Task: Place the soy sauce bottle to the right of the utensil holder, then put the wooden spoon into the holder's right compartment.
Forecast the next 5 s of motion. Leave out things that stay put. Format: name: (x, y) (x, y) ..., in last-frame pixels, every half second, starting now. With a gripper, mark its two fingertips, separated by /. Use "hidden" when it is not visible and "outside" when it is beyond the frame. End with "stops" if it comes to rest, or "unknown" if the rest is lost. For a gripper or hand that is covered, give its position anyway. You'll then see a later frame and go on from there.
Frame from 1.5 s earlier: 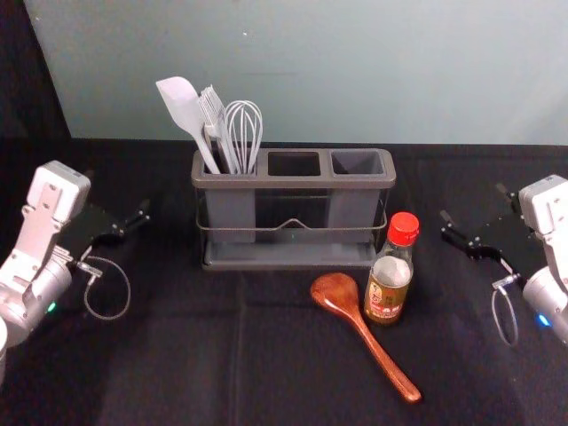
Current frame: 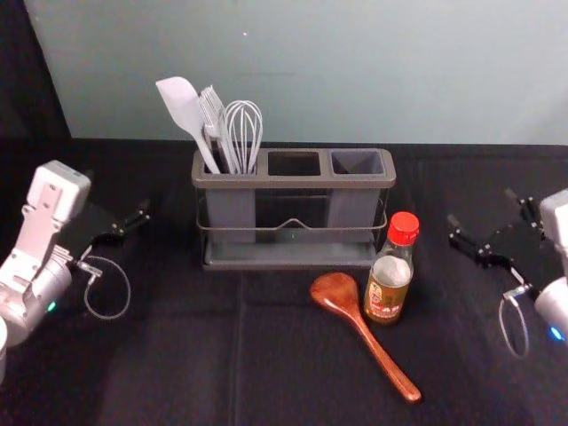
soy sauce bottle with red cap: (390, 272) (390, 272) (390, 272) (390, 272) (390, 272) (393, 272) (397, 273) (419, 265) (453, 243) (443, 215) (420, 203)
robot's right gripper: (451, 223)/(504, 197) (463, 240)/(518, 213) (422, 258)/(471, 224) (375, 250)/(422, 215) (364, 235)/(411, 201) (367, 227)/(403, 202) (384, 224)/(402, 212) (405, 215)/(424, 201) (438, 194)/(457, 180) (430, 165)/(446, 153) (407, 155)/(423, 143)

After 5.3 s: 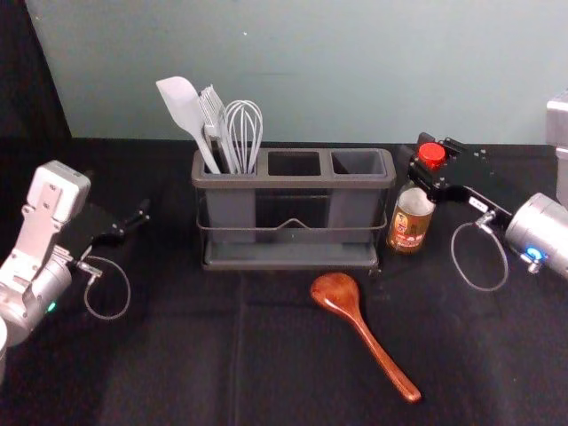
robot's right gripper: (402, 154)/(418, 143) (397, 157)/(413, 147) (394, 145)/(428, 123) (408, 166)/(456, 136) (398, 234)/(444, 197) (354, 293)/(396, 255) (351, 294)/(393, 258) (354, 296)/(395, 261) (351, 322)/(395, 289) (339, 321)/(385, 289) (317, 312)/(361, 283)

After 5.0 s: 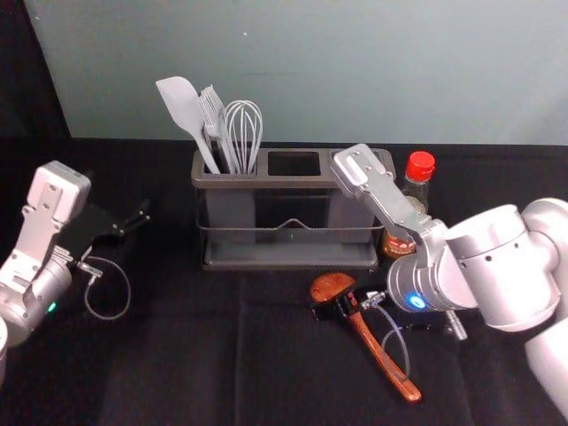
wooden spoon: (359, 328) (359, 328) (358, 328) (358, 328) (363, 320) (376, 300) (388, 280) (394, 274) (399, 262) (424, 165) (412, 118)
robot's right gripper: (317, 312)/(361, 283) (309, 309)/(355, 283) (308, 305)/(356, 281) (310, 301)/(351, 279) (310, 302)/(349, 280) (319, 295)/(359, 270) (347, 247)/(387, 223) (353, 242)/(394, 218) (354, 240)/(395, 216) (391, 134)/(442, 110) (422, 32)/(477, 14)

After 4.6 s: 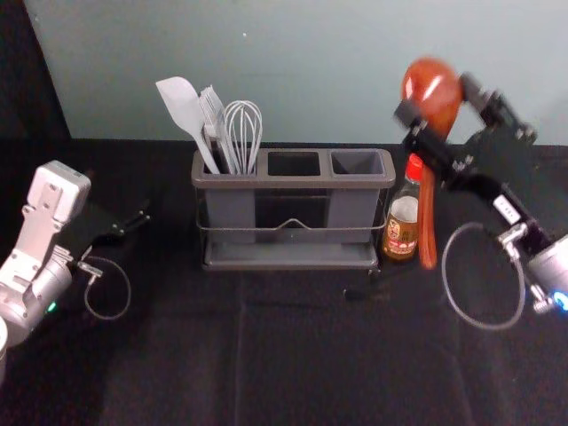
wooden spoon: (430, 142) (408, 112) (387, 82) (366, 51) (360, 65) (360, 99) (358, 131) (365, 150) (368, 155) stops
robot's right gripper: (403, 108)/(457, 84) (416, 19)/(469, 2) (367, 11)/outside (347, 12)/outside (344, 24)/(386, 12) (346, 57)/(386, 46) (344, 95)/(383, 84) (341, 92)/(388, 77) (379, 89)/(432, 74) (435, 186)/(489, 168) (472, 221)/(536, 208)

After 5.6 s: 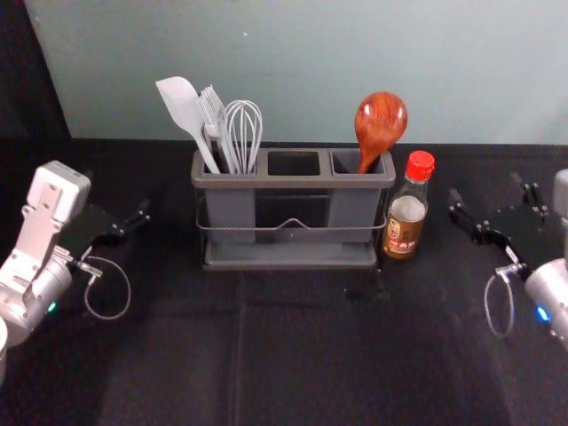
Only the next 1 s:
robot's right gripper: (452, 198)/(509, 181) (432, 194)/(485, 175) (433, 192)/(487, 174)

